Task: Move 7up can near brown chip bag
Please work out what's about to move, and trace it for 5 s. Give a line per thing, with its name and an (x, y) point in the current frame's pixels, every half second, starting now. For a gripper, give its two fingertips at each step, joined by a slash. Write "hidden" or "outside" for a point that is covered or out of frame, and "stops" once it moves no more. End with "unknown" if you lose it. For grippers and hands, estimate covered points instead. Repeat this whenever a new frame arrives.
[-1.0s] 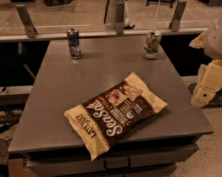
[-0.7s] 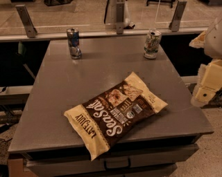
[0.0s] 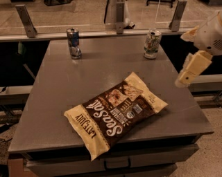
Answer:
7up can: (152, 44) (152, 44) (152, 44) (152, 44) (152, 43) (156, 39) (154, 38) (148, 44) (142, 54) (140, 62) (139, 67)
robot gripper: (182, 37)/(179, 85) (174, 30)/(164, 68) (166, 23)/(149, 52) (156, 30)/(145, 49) (151, 36)/(146, 46) (154, 31)/(149, 41) (152, 30)/(147, 40) (146, 35)/(141, 46) (139, 46)/(134, 58) (138, 54)/(133, 66) (137, 58)/(133, 71)

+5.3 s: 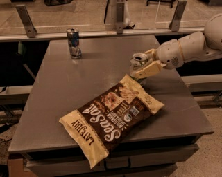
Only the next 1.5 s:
robot gripper: (136, 61)/(132, 75) (136, 61)/(132, 78) (142, 55)/(141, 80) (148, 48)/(149, 82)

